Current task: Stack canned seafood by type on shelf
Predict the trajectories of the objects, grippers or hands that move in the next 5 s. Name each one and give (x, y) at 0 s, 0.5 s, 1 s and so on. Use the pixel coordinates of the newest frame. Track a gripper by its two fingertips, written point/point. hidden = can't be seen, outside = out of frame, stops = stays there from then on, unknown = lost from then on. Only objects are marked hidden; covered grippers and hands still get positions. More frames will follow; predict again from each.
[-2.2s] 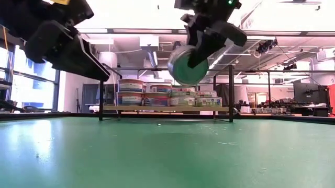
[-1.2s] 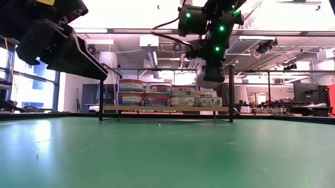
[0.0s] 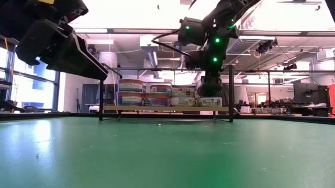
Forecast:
blue and pink seafood can: hidden hidden hidden hidden hidden hidden hidden hidden (205, 119) (188, 119) (179, 119)
robot's left gripper: (107, 73)/(106, 77) (107, 73)/(105, 77) (107, 74)/(105, 77) (107, 74)/(105, 77) (107, 74)/(105, 77) (104, 65)/(101, 65) (101, 57)/(100, 56) (103, 54)/(102, 52) (102, 54)/(101, 51) (102, 62)/(99, 62) (126, 100)/(118, 97)
robot's right gripper: (206, 90)/(207, 83) (205, 91)/(205, 84) (209, 97)/(207, 87) (205, 88)/(203, 77) (205, 88)/(204, 79) (226, 59)/(222, 55) outside outside (211, 16)/(211, 16) (269, 79)/(265, 82) (235, 117)/(217, 113)

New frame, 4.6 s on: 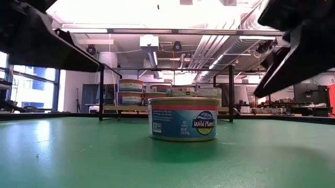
blue and pink seafood can: (183, 119) (178, 119) (173, 119) (166, 114) (152, 109) (139, 114) (128, 118) (123, 118) (110, 117) (93, 114) (80, 104)
robot's left gripper: (102, 66)/(97, 66) (135, 105)/(130, 103) (151, 110)/(150, 109) (151, 110)/(149, 110) (128, 93)/(124, 94) (105, 92)/(97, 91) (117, 105)/(114, 105) (105, 117)/(102, 117) (92, 114)/(89, 115) (84, 81)/(81, 80) (70, 109)/(70, 109)
robot's right gripper: (269, 89)/(260, 93) (212, 109)/(205, 111) (179, 117)/(175, 115) (179, 116)/(174, 111) (170, 103)/(172, 105) (164, 123)/(167, 120) (153, 119)/(157, 114) (170, 92)/(172, 88) (180, 91)/(177, 84) (178, 91)/(176, 84) (177, 91)/(175, 84)

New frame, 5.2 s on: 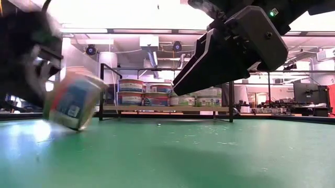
blue and pink seafood can: (75, 100) (78, 101) (82, 102) (86, 102) (93, 102) (101, 102) (118, 91) (142, 70) (161, 77) (159, 80) (158, 81)
robot's left gripper: (57, 112)/(57, 112) (62, 111)/(62, 111) (98, 95)/(98, 95) (75, 59)/(75, 59) (83, 87)/(83, 87) (103, 82)/(103, 82) (82, 68)/(82, 68) (71, 63)/(71, 63) (76, 60)/(76, 60) stops
robot's right gripper: (177, 91)/(175, 84) (153, 69)/(140, 54) (117, 59)/(103, 51) (108, 65)/(103, 68) (109, 72)/(97, 72) (115, 85)/(101, 79) (120, 100)/(112, 95) (146, 64)/(147, 56) (162, 81)/(163, 73) (159, 83)/(161, 76) (159, 85)/(161, 74)

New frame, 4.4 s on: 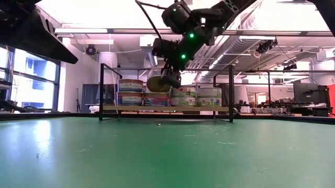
blue and pink seafood can: (159, 80) (158, 81) (157, 83) (157, 86) stops
robot's left gripper: (76, 60)/(76, 60) (76, 60)/(76, 60) (76, 60)/(76, 60) (76, 60)/(76, 60) (76, 59)/(76, 59) (87, 63)/(87, 63) (131, 49)/(131, 49) (85, 34)/(85, 34) (75, 31)/(75, 31) (76, 36)/(76, 36) (76, 37)/(76, 37)
robot's right gripper: (160, 83)/(161, 75) (159, 85)/(161, 74) (160, 87)/(160, 75) (162, 88)/(162, 75) (193, 52)/(190, 52) (252, 50)/(249, 53) (273, 35)/(273, 35) (278, 21)/(278, 22) (282, 15)/(282, 16) (281, 11)/(281, 11) (279, 37)/(279, 37)

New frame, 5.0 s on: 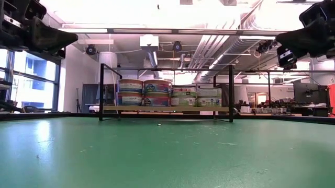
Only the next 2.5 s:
robot's right gripper: (279, 37)/(279, 37) (274, 45)/(274, 45) stops

